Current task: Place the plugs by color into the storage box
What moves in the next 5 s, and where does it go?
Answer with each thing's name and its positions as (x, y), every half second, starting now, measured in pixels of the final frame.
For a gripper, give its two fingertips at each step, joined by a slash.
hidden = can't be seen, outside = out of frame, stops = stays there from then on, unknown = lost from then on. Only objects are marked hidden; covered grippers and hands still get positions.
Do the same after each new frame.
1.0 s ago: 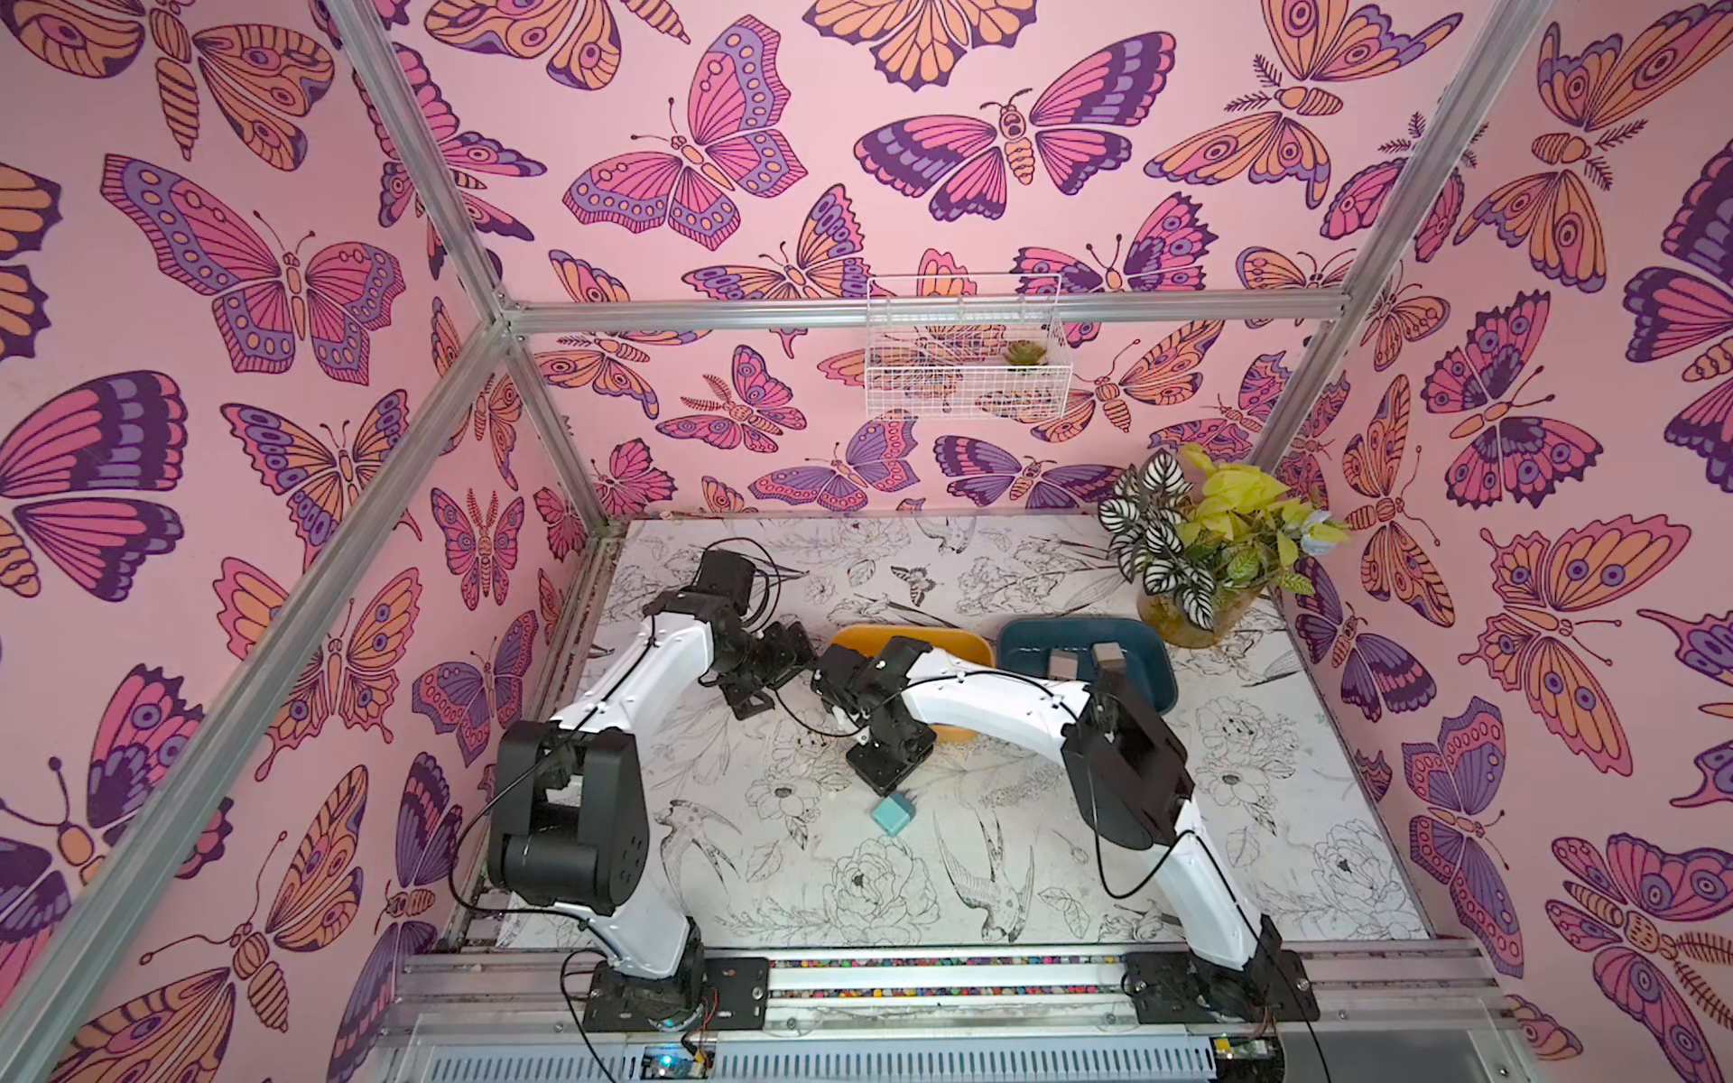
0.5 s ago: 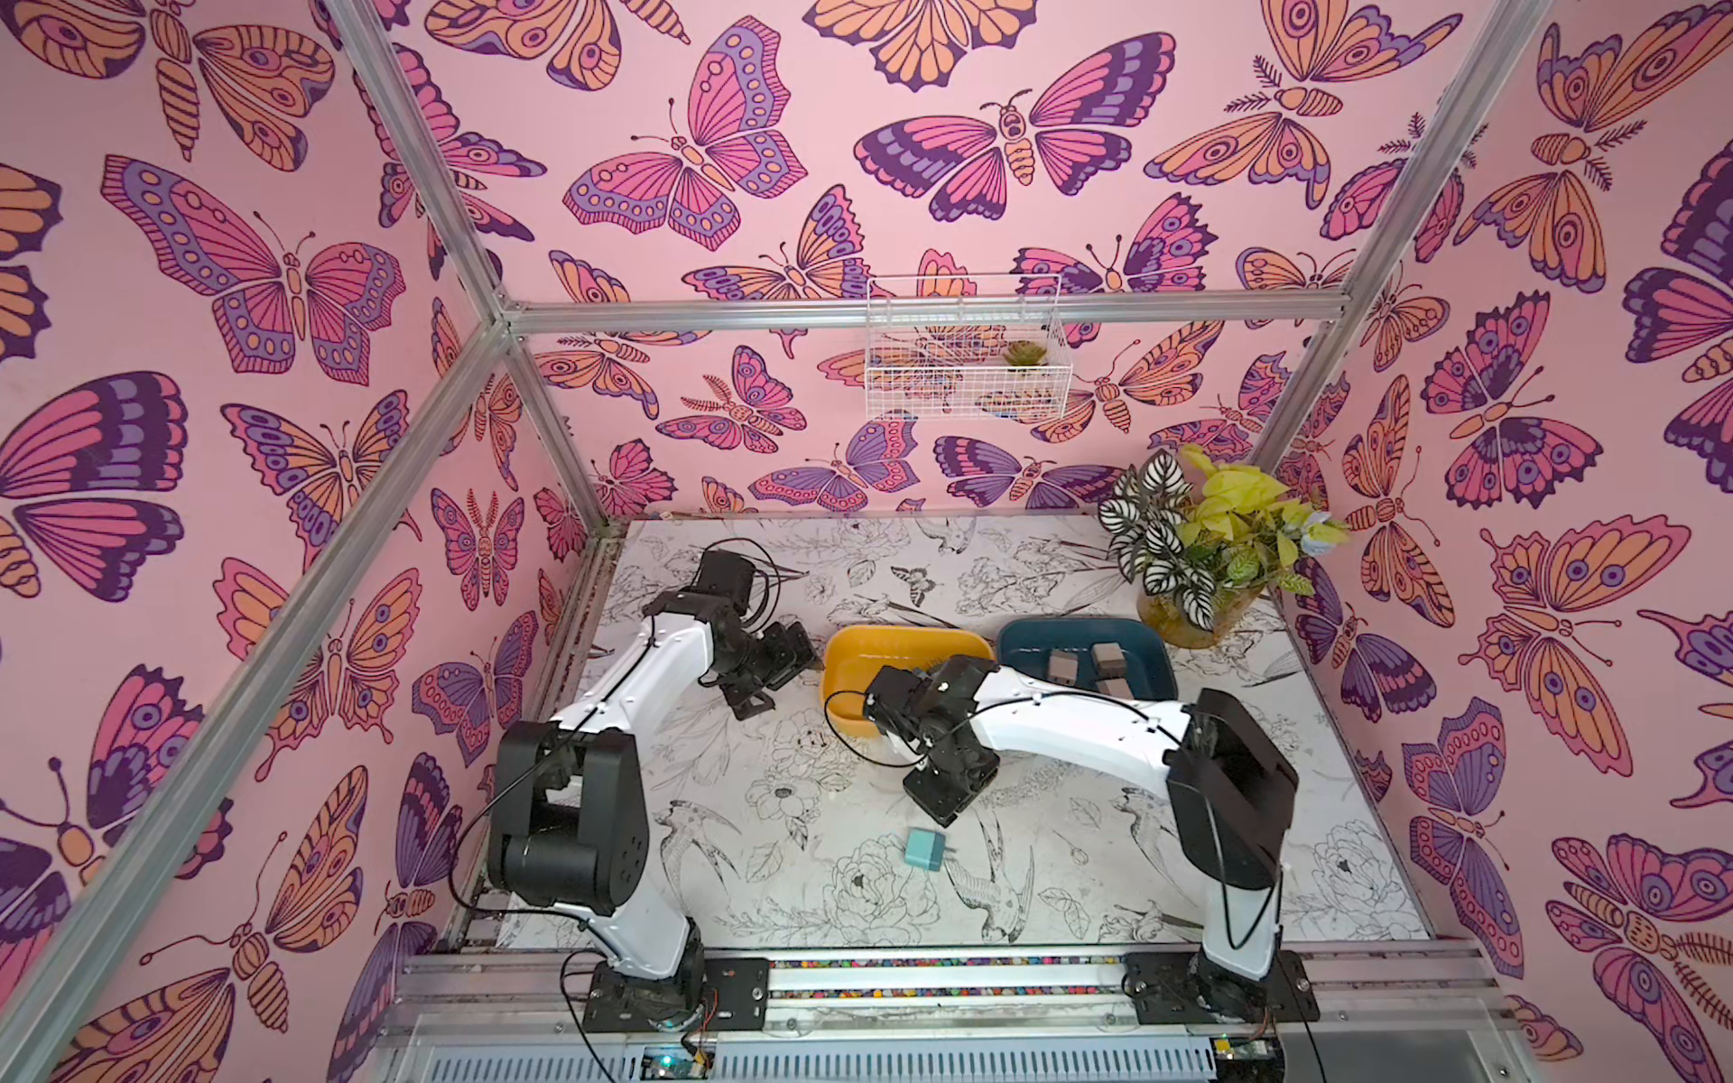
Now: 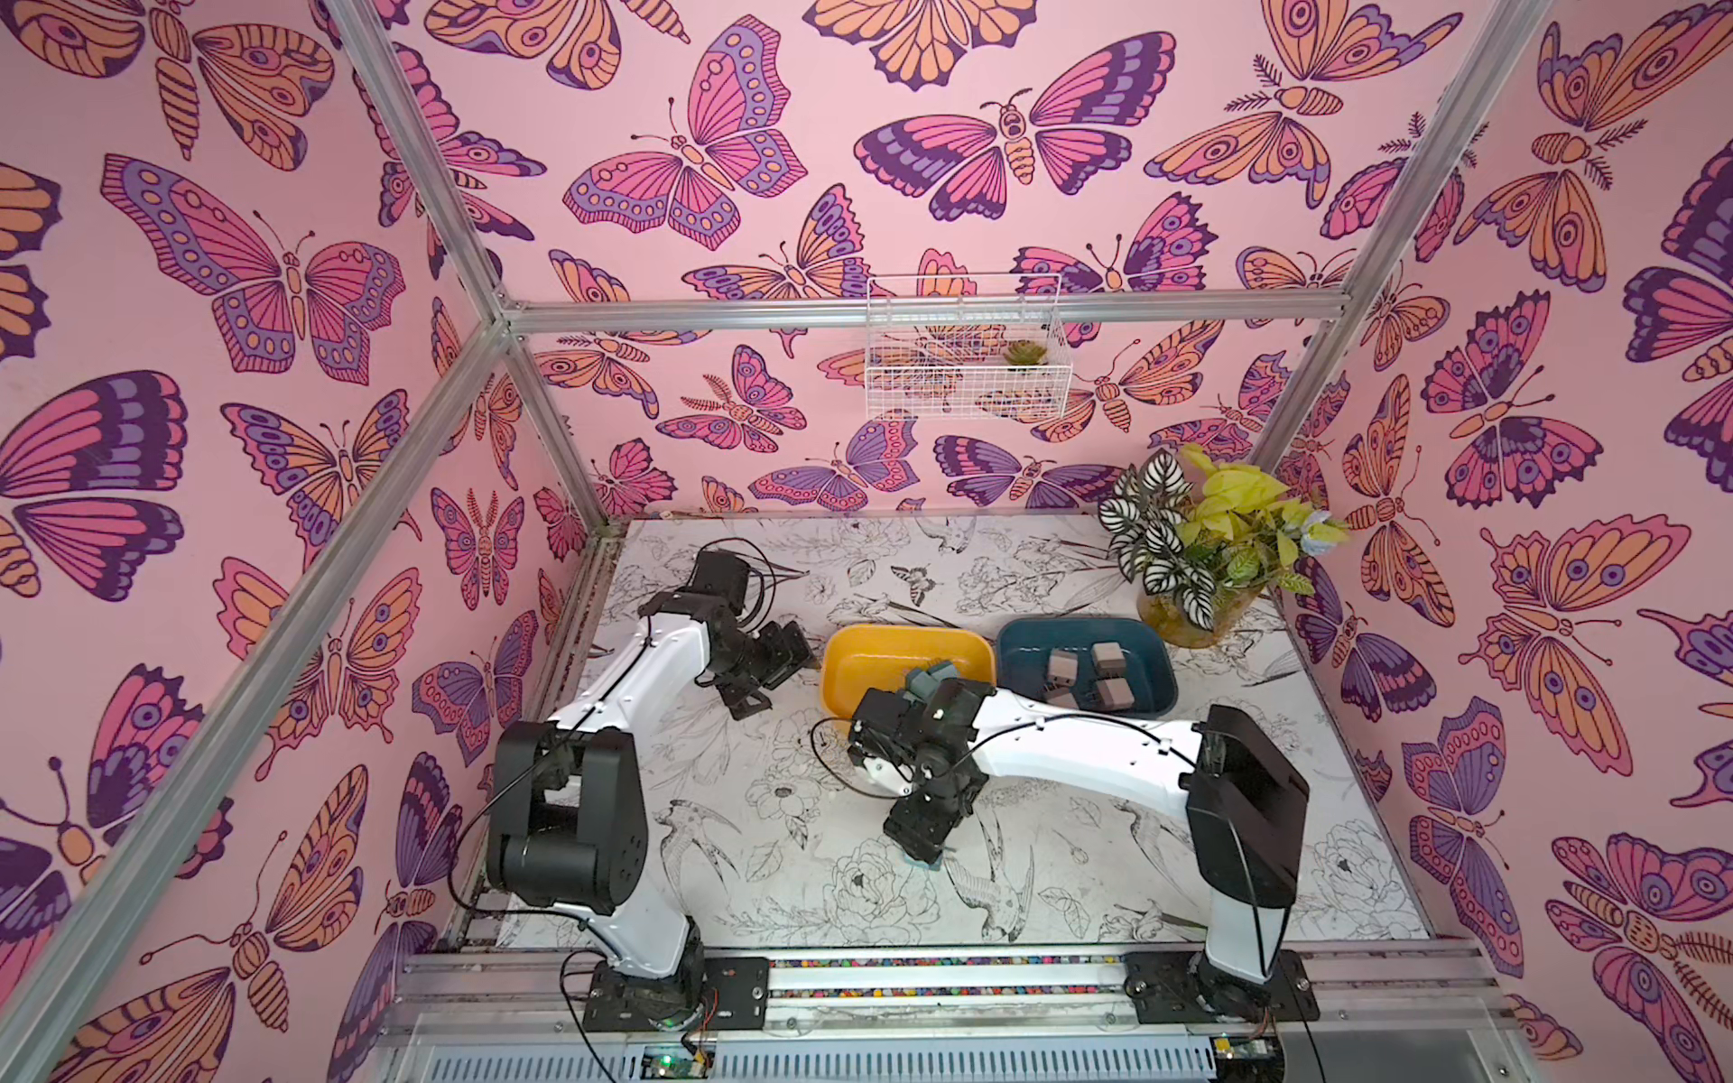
teal plug: (923, 850) hidden hidden hidden hidden hidden hidden hidden (864, 693) stops
robot's left gripper: (772, 703)/(818, 666) (761, 713)/(806, 673) (757, 714)/(802, 674) (757, 713)/(802, 673) (763, 700)/(805, 659) (766, 686)/(807, 645) (771, 688)/(812, 647) (771, 687)/(812, 646) (719, 657)/(776, 621) (637, 741)/(708, 717) (655, 725)/(725, 714)
robot's right gripper: (913, 856)/(944, 809) (918, 874)/(941, 832) (921, 869)/(936, 841) (920, 864)/(935, 836) (915, 747)/(935, 724) (893, 696)/(914, 680) (856, 696)/(878, 682) (847, 704)/(885, 681) (934, 646)/(997, 625) (1137, 682)/(1212, 693) (1157, 712)/(1231, 726)

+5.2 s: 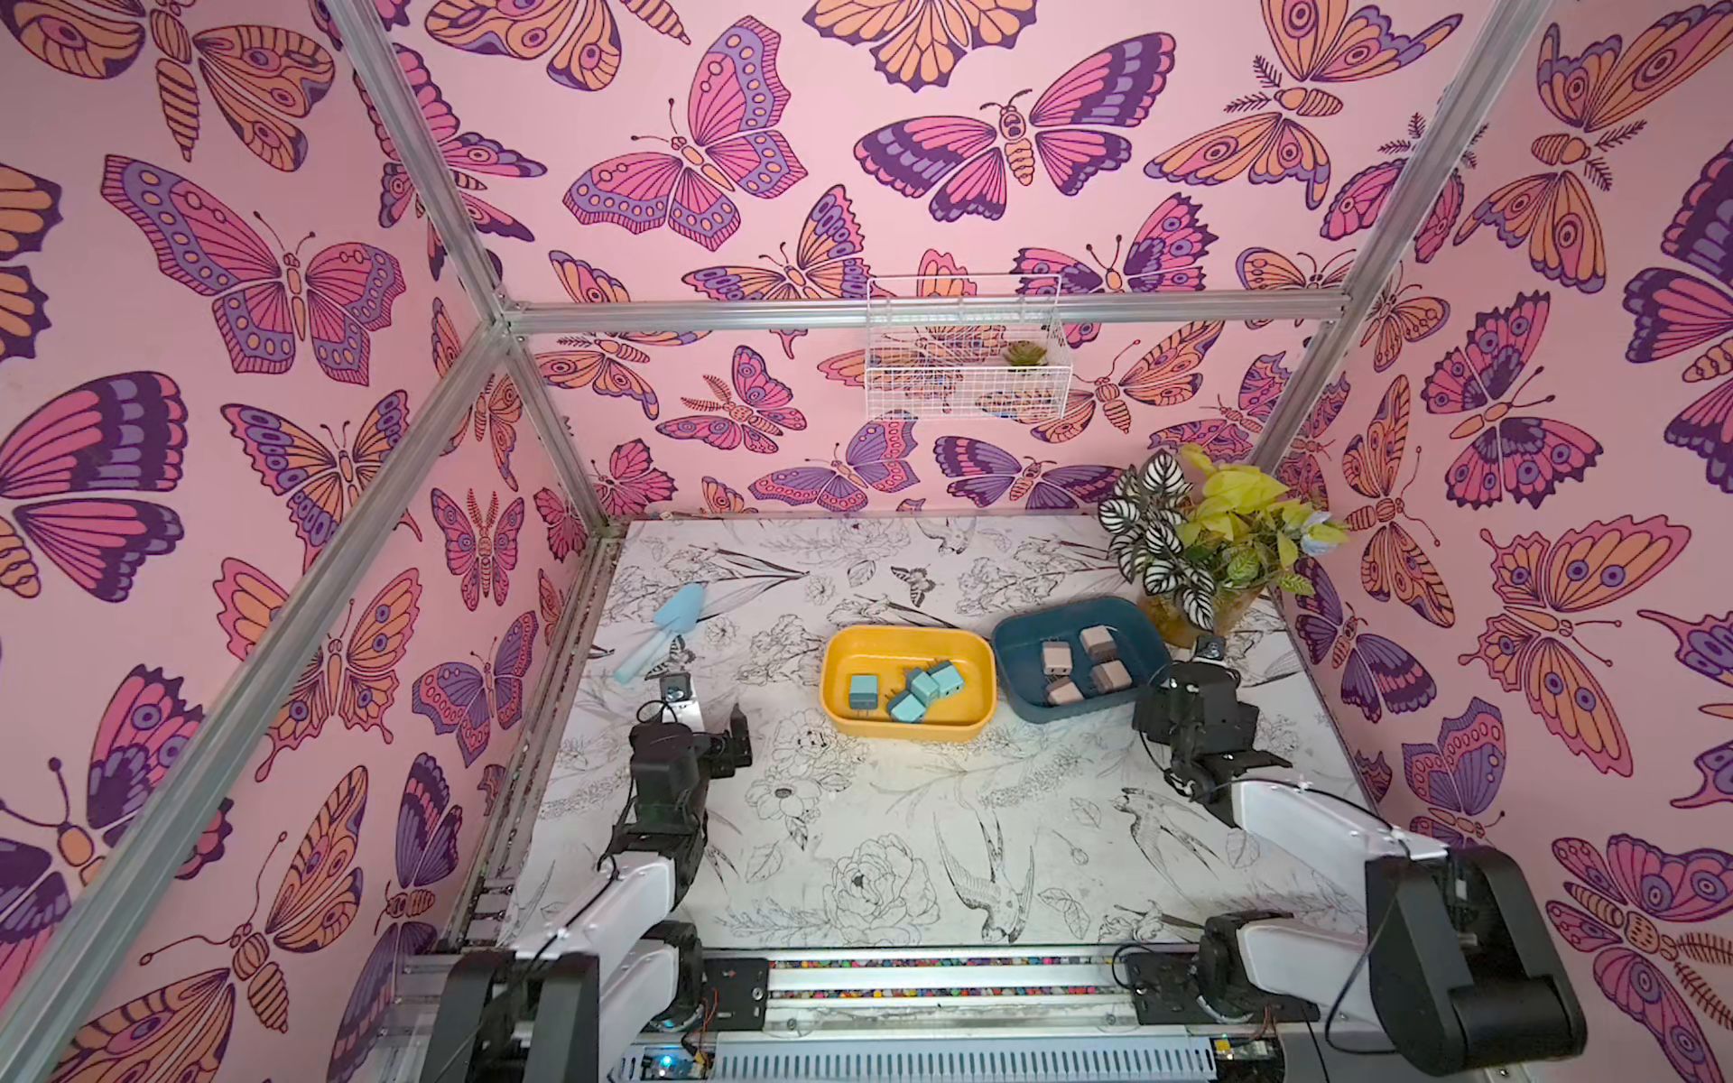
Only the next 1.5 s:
robot's left gripper: (666, 714)/(734, 708) (683, 683)/(746, 682) (681, 660)/(744, 659) (684, 660)/(747, 660)
robot's right gripper: (1154, 692)/(1226, 707) (1158, 654)/(1228, 669) stops

